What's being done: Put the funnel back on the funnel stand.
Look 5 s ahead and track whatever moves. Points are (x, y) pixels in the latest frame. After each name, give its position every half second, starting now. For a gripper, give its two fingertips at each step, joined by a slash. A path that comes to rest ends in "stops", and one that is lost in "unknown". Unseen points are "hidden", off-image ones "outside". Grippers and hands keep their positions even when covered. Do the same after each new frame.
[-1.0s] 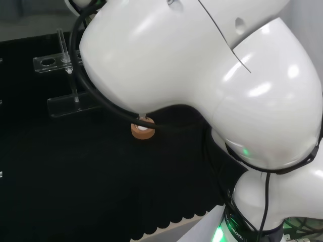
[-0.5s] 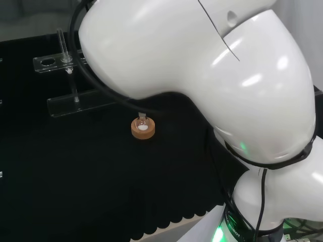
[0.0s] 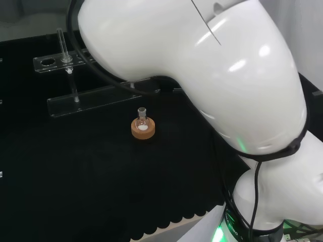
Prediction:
robot gripper: (133, 38)/(145, 32) (135, 28)/(148, 22) (137, 22)/(150, 18) (138, 22)/(151, 18) (138, 23)/(151, 19) (138, 25)/(151, 22) (138, 30)/(151, 27) (138, 34)/(152, 31) (138, 38)/(152, 34) (135, 41)/(152, 37) (130, 44)/(151, 39)

